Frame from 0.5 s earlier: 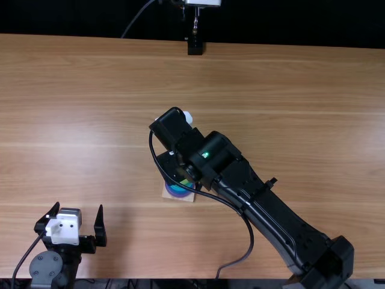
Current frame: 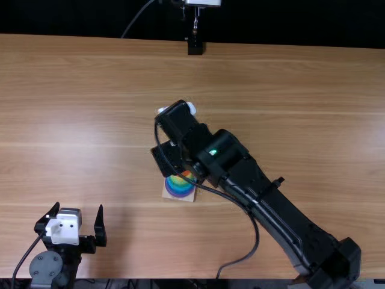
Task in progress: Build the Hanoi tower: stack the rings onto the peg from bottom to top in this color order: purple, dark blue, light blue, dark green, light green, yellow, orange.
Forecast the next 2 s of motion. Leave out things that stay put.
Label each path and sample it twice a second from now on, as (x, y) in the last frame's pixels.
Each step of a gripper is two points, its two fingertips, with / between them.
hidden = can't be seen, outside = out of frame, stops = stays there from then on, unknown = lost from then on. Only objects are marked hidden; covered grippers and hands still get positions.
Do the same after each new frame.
robot's right gripper: (163, 154)/(195, 137) (255, 121)/(297, 120) (307, 161)/(349, 169) (294, 193)/(333, 200) (290, 198)/(329, 203)

